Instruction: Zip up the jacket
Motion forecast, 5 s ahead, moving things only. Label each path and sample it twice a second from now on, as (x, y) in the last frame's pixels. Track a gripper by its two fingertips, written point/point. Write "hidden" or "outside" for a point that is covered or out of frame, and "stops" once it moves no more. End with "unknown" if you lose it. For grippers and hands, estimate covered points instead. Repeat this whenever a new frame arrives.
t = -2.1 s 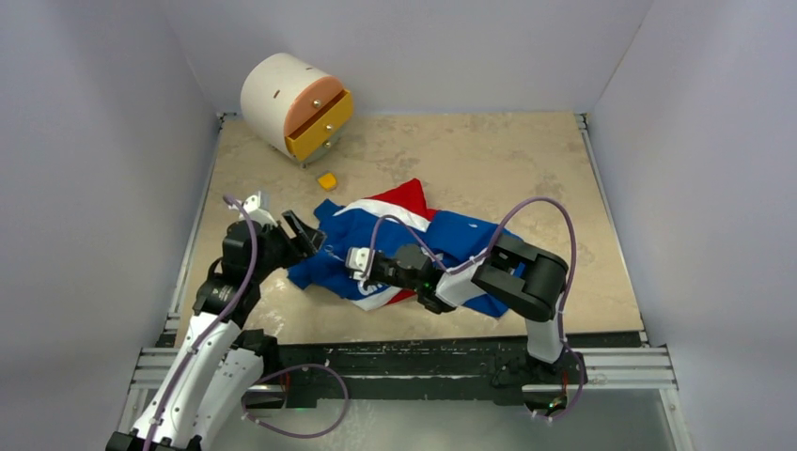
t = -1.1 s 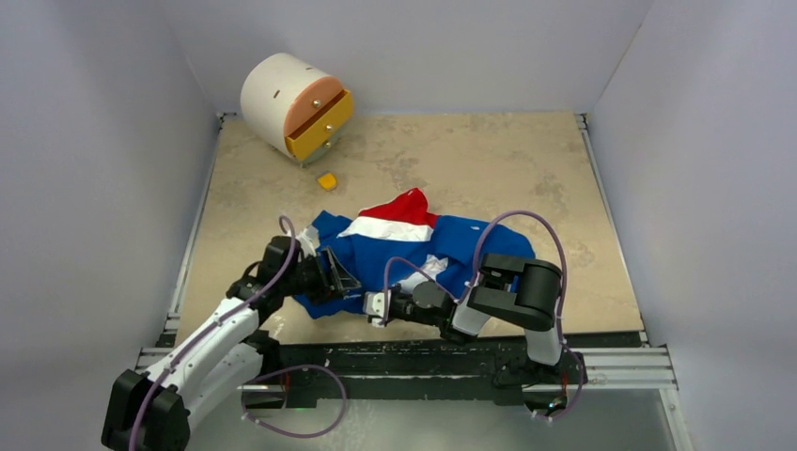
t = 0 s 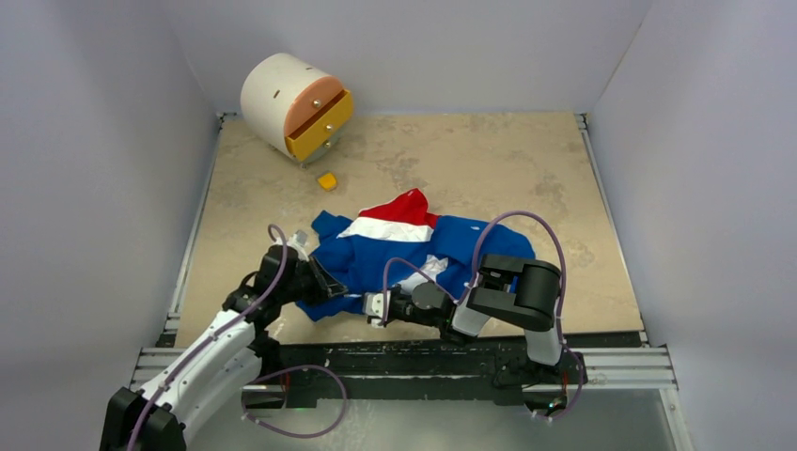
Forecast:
robot's left gripper: (345, 290)/(347, 289) (331, 282)/(333, 281) (314, 271)/(316, 270) (295, 260)/(297, 258) (346, 262)/(353, 259) (360, 309)/(366, 308) (342, 286)/(354, 283) (344, 288)/(354, 283) (349, 287)/(357, 283) stops
robot's right gripper: (357, 294)/(357, 294) (350, 288)/(350, 288) (345, 277)/(345, 277) (367, 281)/(367, 281) (372, 284)/(372, 284) stops

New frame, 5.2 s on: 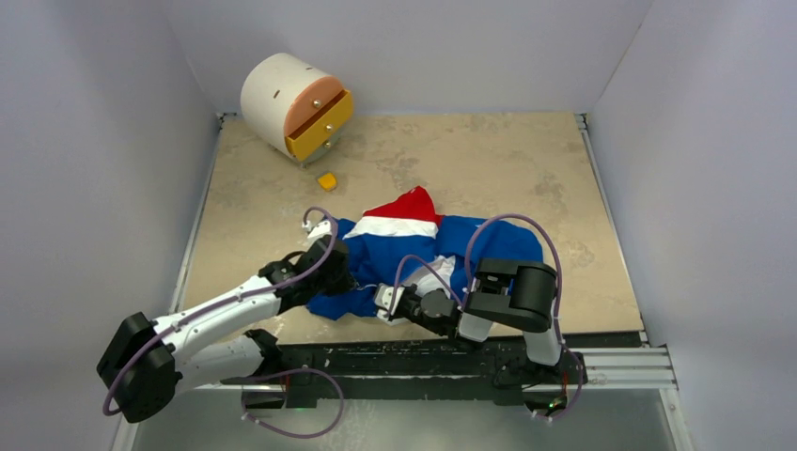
robot's left gripper: (352, 282)/(353, 281) (353, 277)/(355, 277) (351, 259)/(352, 260) (353, 259)/(354, 260) (346, 257)/(347, 258) (333, 254)/(334, 254) (322, 236)/(343, 236) (315, 290)/(329, 277) (319, 273)/(326, 258) (312, 279)/(323, 261) (309, 291)/(321, 273)
robot's right gripper: (374, 283)/(374, 283) (372, 279)/(372, 279) (375, 264)/(375, 264) (377, 264)/(377, 264) (389, 264)/(389, 264) (391, 267)/(393, 264) (385, 276)/(398, 256) (382, 285)/(396, 257) (380, 291)/(391, 265) (367, 283)/(379, 256) (368, 276)/(372, 262)

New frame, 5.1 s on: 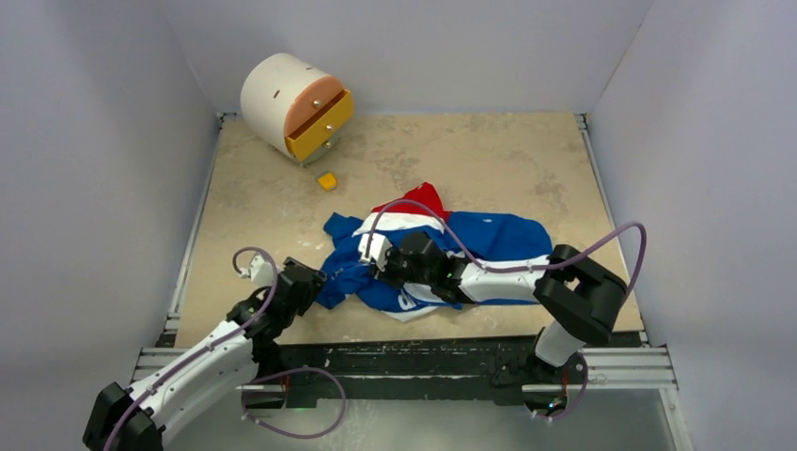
blue, white and red jacket: (431, 254) (436, 251) (437, 251) (437, 250) (438, 250) (435, 248) (430, 245) (421, 243) (409, 242) (397, 242) (394, 242)
robot's left gripper: (311, 291)/(323, 274) (325, 283)/(335, 266) (324, 274)/(335, 258) (326, 283)/(337, 270) (336, 278)/(342, 271) (342, 263)/(342, 262) (345, 232)/(346, 232) (340, 191)/(342, 191) (331, 190)/(333, 190) (317, 189)/(319, 189) (314, 189)/(317, 189)
robot's right gripper: (371, 271)/(374, 264) (385, 265)/(386, 264) (387, 264)/(387, 263) (387, 265)/(387, 264) (386, 266)/(387, 265) (388, 270)/(392, 263) (402, 243)/(404, 240) (409, 253)/(409, 253) (388, 254)/(390, 253) (400, 193)/(406, 190) (404, 216)/(409, 211)

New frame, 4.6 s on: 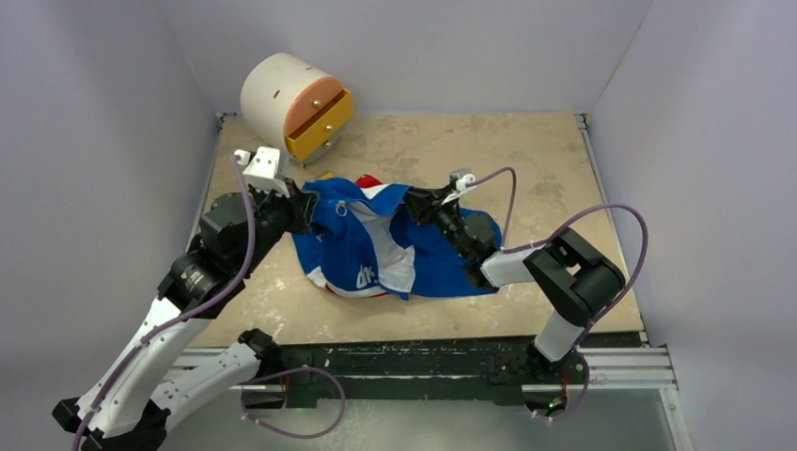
robot's right gripper: (401, 190)/(407, 188) (406, 225)/(412, 218) (379, 229)/(385, 212) (353, 240)/(359, 221) (349, 217)/(355, 202) (347, 220)/(353, 205) (353, 213)/(357, 204) (347, 223)/(352, 214) (346, 223)/(351, 211) (346, 219)/(347, 218) (351, 227)/(351, 227)

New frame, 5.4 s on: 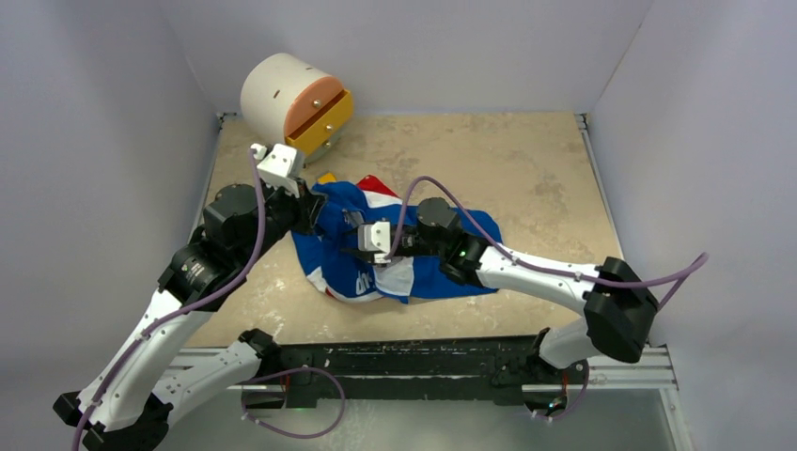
blue, white and red jacket: (394, 242) (394, 242) (394, 242) (394, 242) (394, 242) (394, 242) (394, 242) (394, 242) (392, 240) (384, 235) (364, 222)
robot's left gripper: (324, 194)/(327, 194) (323, 191)/(326, 192) (325, 192)/(327, 193) (326, 192)/(329, 193) (326, 192)/(329, 193) (327, 192)/(329, 193) (327, 193)/(329, 194) (329, 194)/(331, 195) (324, 194)/(326, 195) (301, 168)/(304, 168) (270, 127)/(273, 127)
robot's right gripper: (339, 247)/(339, 235) (369, 245)/(372, 231) (363, 224)/(369, 222) (356, 215)/(360, 216) (351, 217)/(355, 218) (347, 212)/(348, 213) (354, 210)/(354, 210) (359, 211)/(359, 211) (370, 227)/(370, 227) (394, 247)/(394, 247) (409, 246)/(409, 246)

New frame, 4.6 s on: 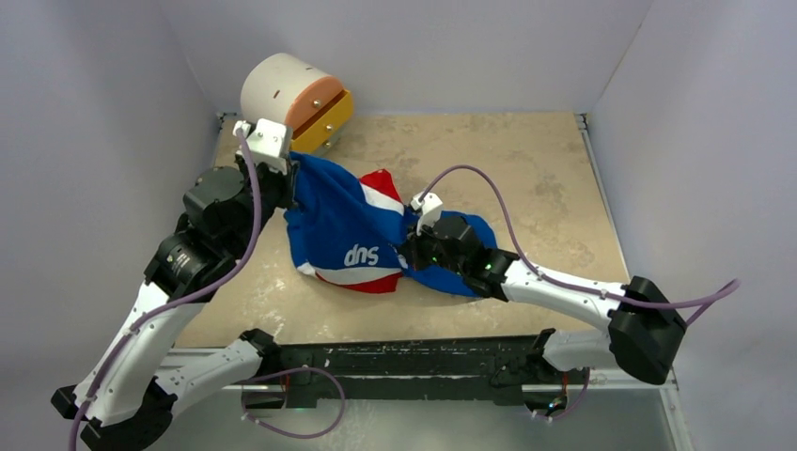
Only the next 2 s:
blue, white and red jacket: (380, 232) (359, 218) (373, 219) (399, 245) (392, 245)
robot's left gripper: (293, 158)/(295, 159) (260, 117)/(263, 118) (269, 135)/(272, 135) (299, 200)/(328, 201) (226, 208)/(257, 191)
robot's right gripper: (400, 247)/(400, 247) (409, 244)/(409, 244) (441, 222)/(441, 222) (476, 205)/(488, 202) (457, 205)/(489, 201)

